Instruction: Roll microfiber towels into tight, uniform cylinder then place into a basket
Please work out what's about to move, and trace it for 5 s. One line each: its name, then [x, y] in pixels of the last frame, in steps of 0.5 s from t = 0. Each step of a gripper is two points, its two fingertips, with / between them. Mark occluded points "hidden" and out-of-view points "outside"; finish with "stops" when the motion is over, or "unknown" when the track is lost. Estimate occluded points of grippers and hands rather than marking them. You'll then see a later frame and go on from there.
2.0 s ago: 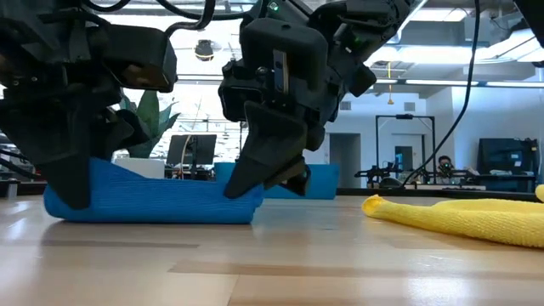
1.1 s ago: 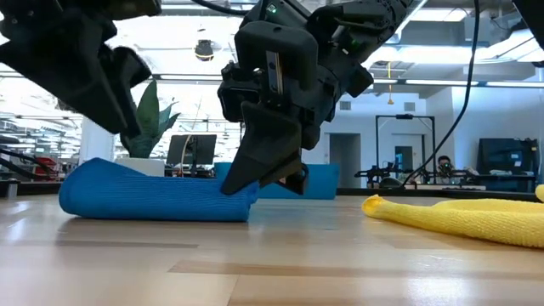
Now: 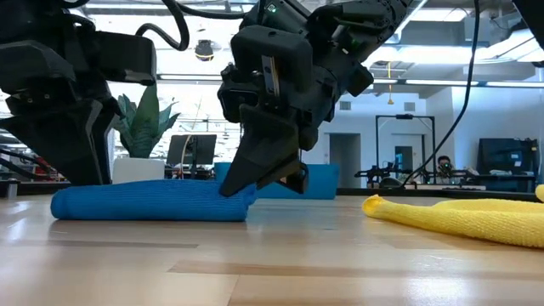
blue microfiber towel: [154, 201] [154, 199] [156, 199] [170, 200] [171, 200] [170, 200] [167, 201] [162, 201] [157, 201] [162, 201] [190, 200]
robot's left gripper: [105, 190]/[96, 194] [115, 180]/[105, 184] [136, 153]/[122, 158] [136, 183]/[126, 192] [128, 211]/[118, 221] [114, 219]/[100, 228] [115, 222]/[111, 225] [86, 231]/[84, 231] [89, 227]/[87, 227] [111, 219]/[110, 219] [145, 213]/[145, 213]
robot's right gripper: [224, 193]/[224, 195] [222, 193]/[223, 196] [222, 193]/[223, 196] [224, 195]/[225, 196] [225, 195]/[227, 198] [225, 196]/[227, 198] [221, 190]/[225, 198] [236, 171]/[237, 183] [296, 98]/[293, 106] [301, 88]/[286, 90] [252, 180]/[241, 172]

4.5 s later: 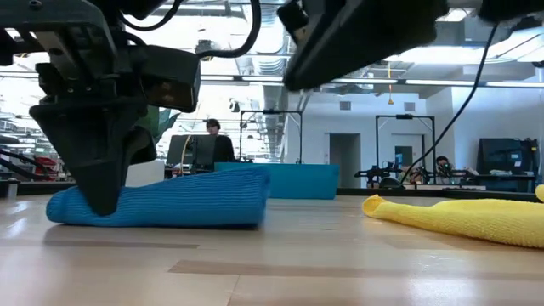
blue microfiber towel: [162, 201] [190, 200] [192, 202] [189, 204] [187, 204] [187, 204] [190, 202] [190, 202] [195, 202] [200, 205] [192, 203]
robot's left gripper: [111, 219]/[110, 219] [145, 213]/[145, 213] [147, 212]/[147, 212] [145, 212]/[144, 211] [144, 212]/[142, 211] [145, 214]/[136, 206] [152, 178]/[141, 170] [157, 154]/[138, 157] [160, 196]/[149, 205] [137, 215]/[135, 215] [115, 207]/[114, 204]
robot's right gripper: [301, 88]/[286, 90] [252, 180]/[241, 172] [268, 199]/[246, 183] [266, 229]/[250, 214] [265, 238]/[255, 227] [258, 231]/[258, 230] [259, 232]/[259, 231] [260, 232]/[259, 231] [260, 233]/[259, 232] [280, 235]/[278, 237] [281, 220]/[280, 223]

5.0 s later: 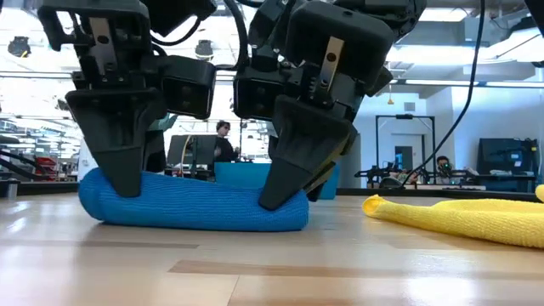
blue microfiber towel: [192, 203] [198, 204] [201, 202] [201, 201] [203, 203] [208, 206] [213, 206] [217, 203] [218, 201] [216, 204] [211, 203]
robot's left gripper: [115, 207]/[114, 204] [128, 212]/[125, 206] [131, 204]/[122, 194] [124, 141]/[106, 129] [152, 179]/[134, 177] [160, 207]/[148, 209] [146, 224]/[138, 226] [150, 224]/[144, 225] stops
robot's right gripper: [281, 220]/[280, 223] [278, 220]/[278, 223] [278, 225]/[278, 229] [273, 223]/[273, 227] [272, 223]/[272, 227] [270, 222]/[270, 226] [258, 214]/[257, 228] [318, 162]/[312, 176] [340, 92]/[310, 108] [286, 177]/[274, 178] [269, 194]/[265, 196]

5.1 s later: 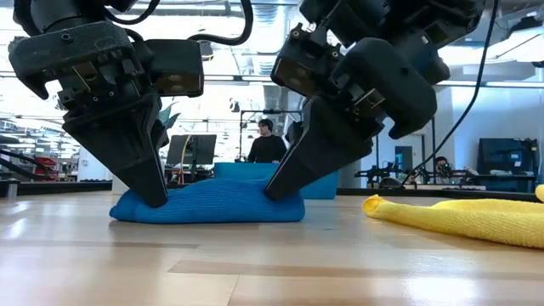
robot's left gripper: [152, 224]/[147, 224] [152, 224]/[147, 225] [149, 224]/[144, 225] [149, 224]/[143, 225] [148, 225]/[142, 226] [145, 212]/[137, 211] [148, 207]/[140, 208] [157, 204]/[138, 208] [165, 151]/[137, 159] [173, 202]/[148, 224] [167, 217]/[159, 224]
robot's right gripper: [269, 194]/[265, 196] [281, 199]/[275, 200] [286, 195]/[283, 196] [280, 149]/[270, 152] [274, 204]/[269, 202] [271, 219]/[268, 217] [270, 219]/[267, 218] [270, 219]/[269, 219] [269, 219]/[268, 219] [269, 219]/[268, 220] [273, 219]/[274, 224]

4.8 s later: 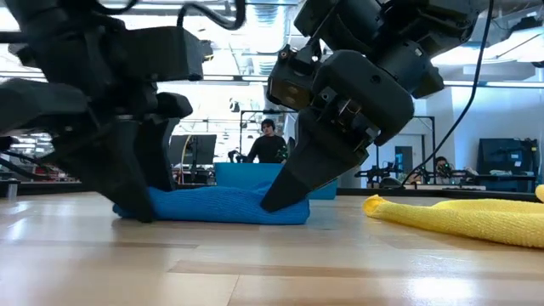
blue microfiber towel: [210, 205] [218, 204] [212, 201] [196, 198] [197, 199] [200, 198] [202, 198] [203, 197] [205, 197] [201, 197] [196, 198]
robot's left gripper: [166, 213]/[148, 229] [161, 225]/[158, 228] [146, 208]/[142, 209] [153, 199]/[149, 199] [156, 201]/[152, 201] stops
robot's right gripper: [272, 220]/[270, 222] [268, 211]/[268, 220] [317, 158]/[308, 184] [314, 127]/[291, 120] [265, 201]/[250, 174] [268, 213]/[259, 195] [273, 218]/[271, 214] [275, 220]/[271, 212] [297, 138]/[280, 137] [265, 196]/[259, 182] [261, 217]/[260, 205]

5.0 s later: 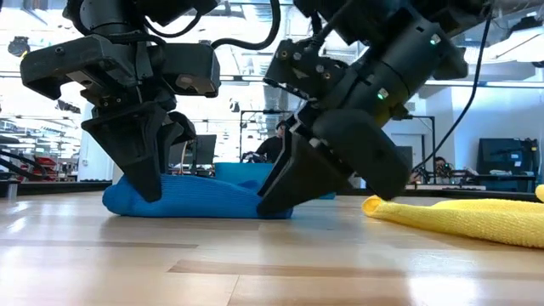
blue microfiber towel: [196, 198] [196, 198] [202, 201] [201, 198] [197, 199] [197, 201] [205, 205] [213, 206] [225, 202] [239, 201] [240, 201]
robot's left gripper: [158, 199]/[154, 199] [159, 199]/[155, 199] [157, 201]/[141, 200] [141, 180]/[117, 179] [155, 125]/[119, 128] [162, 172]/[132, 184] [159, 209]/[140, 221] [152, 224]/[140, 231] [157, 229]/[155, 230] [180, 225]/[178, 225] [182, 224]/[180, 223]
robot's right gripper: [261, 217]/[260, 205] [262, 221]/[262, 219] [268, 223]/[269, 226] [267, 216]/[268, 220] [265, 215]/[266, 218] [264, 215]/[265, 217] [262, 213]/[263, 216] [256, 206]/[257, 215] [357, 170]/[349, 178] [332, 141]/[316, 131] [313, 188]/[292, 166]

